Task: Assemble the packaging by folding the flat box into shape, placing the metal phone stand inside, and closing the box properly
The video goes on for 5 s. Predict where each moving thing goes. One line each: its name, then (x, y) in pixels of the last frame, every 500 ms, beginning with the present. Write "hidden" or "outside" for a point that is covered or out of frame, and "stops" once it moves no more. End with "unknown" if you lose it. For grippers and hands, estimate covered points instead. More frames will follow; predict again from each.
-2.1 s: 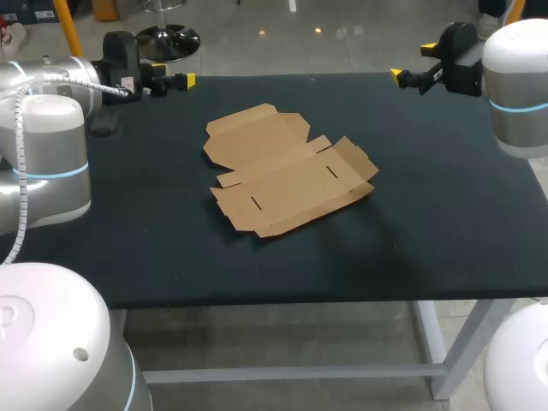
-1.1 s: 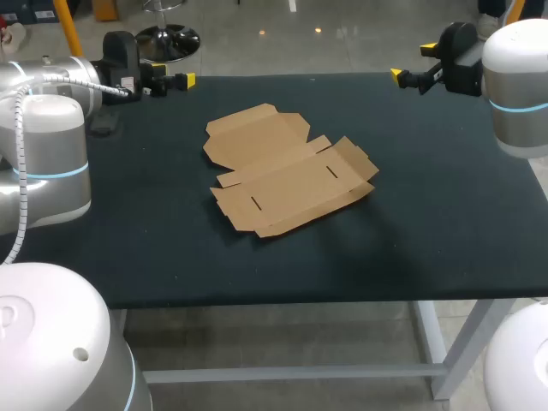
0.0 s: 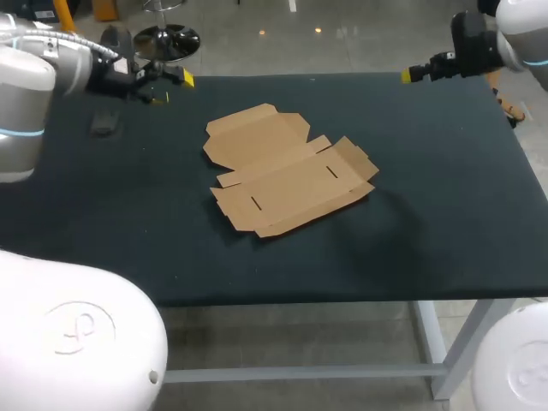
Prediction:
flat brown cardboard box: (285, 172) (285, 172) (285, 172) (285, 172) (285, 172) (285, 172) (284, 172) (283, 172) (281, 173) (278, 180) (278, 181)
robot's left gripper: (173, 89) (172, 95) (173, 100) (172, 125) (175, 136) (175, 142) (173, 143) (172, 145) (175, 148) stops
robot's right gripper: (423, 77) (424, 89) (422, 91) (408, 110) (391, 125) (371, 138) (357, 148) (354, 153) (353, 155) (355, 168) (358, 174)

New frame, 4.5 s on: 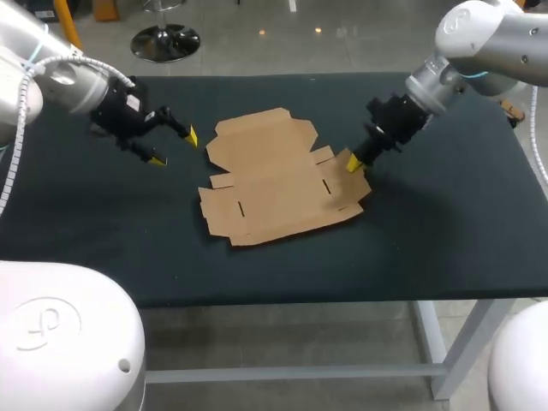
flat brown cardboard box: (278, 180) (278, 181) (278, 182) (278, 184) (275, 188) (272, 190) (270, 190) (270, 193) stops
robot's right gripper: (355, 168) (358, 174) (361, 171) (353, 174) (353, 178) (349, 189) (348, 196) (348, 199) (349, 200) (374, 176) (393, 147)

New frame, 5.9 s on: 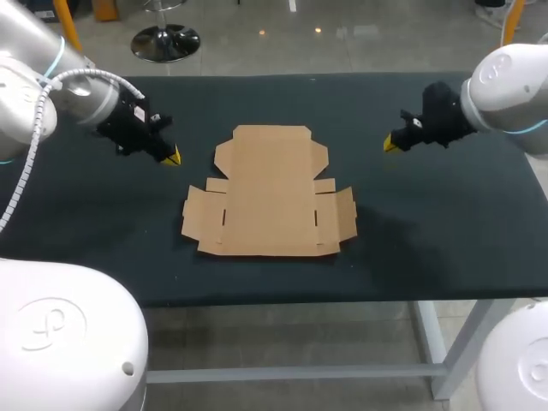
robot's left gripper: (173, 158) (180, 163) (185, 165) (183, 168) (191, 168) (194, 175) (196, 181) (197, 184) (199, 184) (203, 185) (208, 182)
robot's right gripper: (391, 147) (377, 156) (363, 166) (360, 175) (354, 176) (350, 177) (346, 180) (340, 184) (339, 184) (338, 184) (334, 181)

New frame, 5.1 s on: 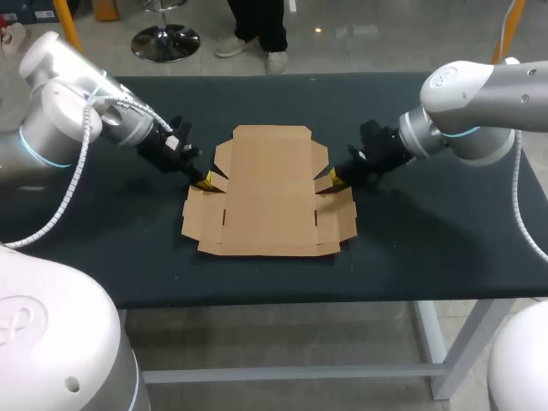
robot's left gripper: (208, 182) (209, 181) (212, 180) (216, 179) (220, 179) (223, 181) (226, 182) (231, 181) (232, 186) (232, 184) (217, 169)
robot's right gripper: (333, 181) (329, 180) (326, 177) (324, 175) (318, 173) (314, 175) (314, 180) (310, 180) (305, 183) (305, 179) (332, 173)

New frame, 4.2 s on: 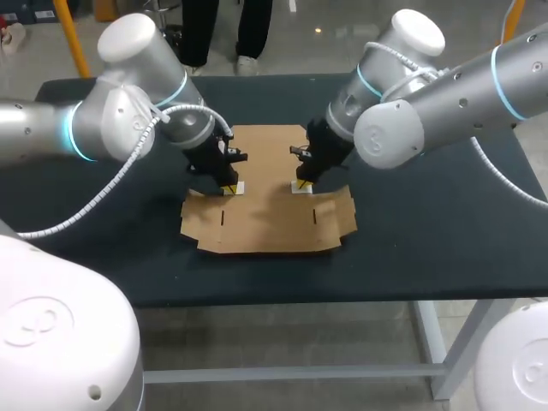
robot's left gripper: (232, 186) (229, 178) (212, 166) (198, 161) (184, 173) (171, 203) (167, 235) (166, 244) (171, 247) (176, 248) (182, 254)
robot's right gripper: (304, 184) (314, 173) (339, 172) (352, 167) (372, 180) (385, 208) (392, 245) (393, 251) (387, 251) (373, 251) (364, 254)

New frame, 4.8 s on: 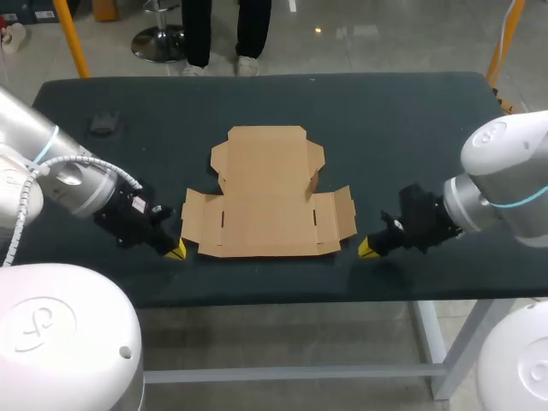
robot's left gripper: (177, 251) (183, 256) (188, 257) (190, 256) (193, 255) (197, 252) (197, 250) (202, 246) (206, 245) (213, 244) (217, 245)
robot's right gripper: (367, 252) (362, 254) (356, 255) (348, 252) (345, 250) (341, 247) (340, 247) (336, 243) (333, 240) (330, 240) (328, 239)

